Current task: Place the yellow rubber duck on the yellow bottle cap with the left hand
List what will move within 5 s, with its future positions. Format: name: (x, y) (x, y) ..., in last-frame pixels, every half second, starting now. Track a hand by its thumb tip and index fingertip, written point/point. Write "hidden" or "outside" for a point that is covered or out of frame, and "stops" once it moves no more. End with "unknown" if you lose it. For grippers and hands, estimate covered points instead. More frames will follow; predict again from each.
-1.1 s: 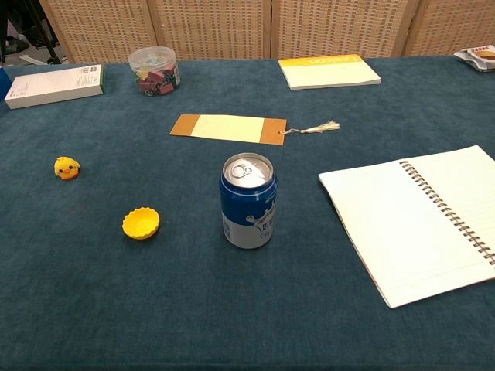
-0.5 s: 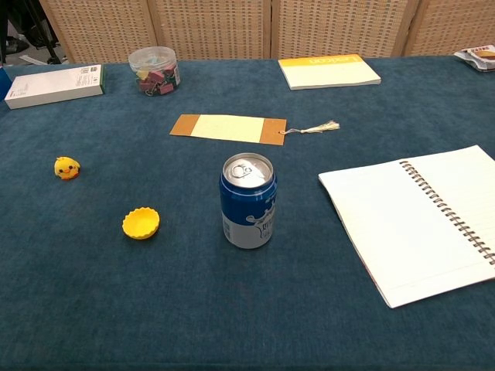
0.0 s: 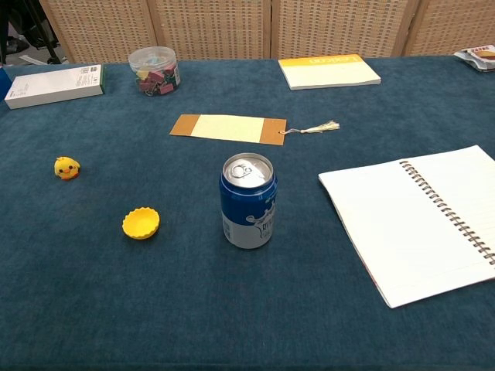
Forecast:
yellow rubber duck: (67, 169) (67, 169) (67, 169) (67, 169) (67, 169) (67, 169) (67, 169) (66, 168) (67, 165) (83, 152) (117, 151)
left robot hand: outside outside outside (29, 161)/(45, 132) (43, 168)/(55, 144) (52, 171)/(62, 148) (60, 174)/(68, 152) (64, 175)/(70, 158) (65, 172)/(70, 154) (80, 159)/(86, 141) (113, 161)/(121, 141)

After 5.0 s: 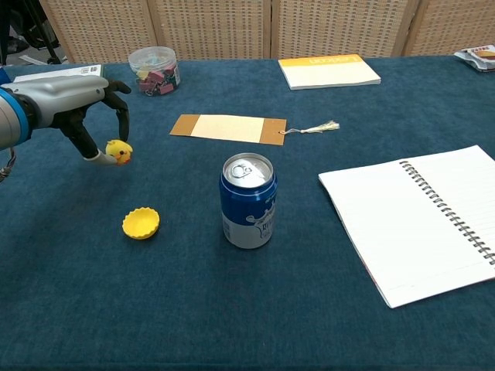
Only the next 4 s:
yellow rubber duck: (119, 151) (148, 160) (163, 175) (162, 202) (141, 209) (137, 215) (139, 220) stops
left robot hand: (115, 161)/(124, 141) (144, 169)/(153, 149) (158, 185)/(169, 164) (156, 212)/(169, 190) (133, 219)/(150, 198) (128, 224)/(146, 202) (120, 217)/(142, 181) (90, 171)/(111, 128) outside

